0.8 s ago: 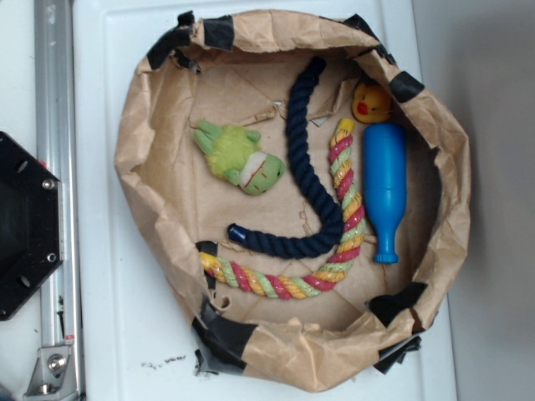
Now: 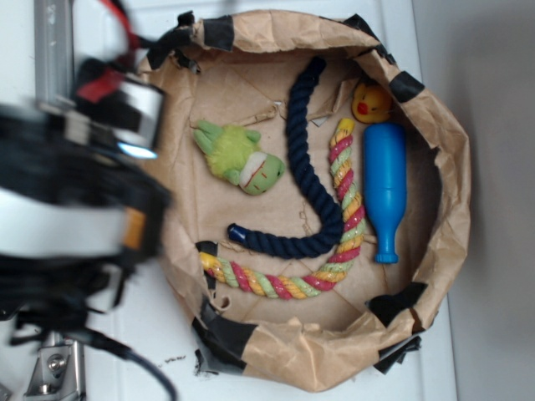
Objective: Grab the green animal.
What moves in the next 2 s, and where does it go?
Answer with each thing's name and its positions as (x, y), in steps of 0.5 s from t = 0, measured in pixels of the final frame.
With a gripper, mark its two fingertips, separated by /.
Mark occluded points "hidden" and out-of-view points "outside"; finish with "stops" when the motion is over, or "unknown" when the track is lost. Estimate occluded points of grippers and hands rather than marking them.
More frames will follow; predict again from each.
green plush animal: (239, 157) (239, 157) (242, 155) (254, 145) (266, 132)
robot's right gripper: (149, 124)/(126, 237) (245, 108)/(221, 185) (246, 111)/(223, 173) (253, 120)/(234, 169) (254, 90)/(252, 154)

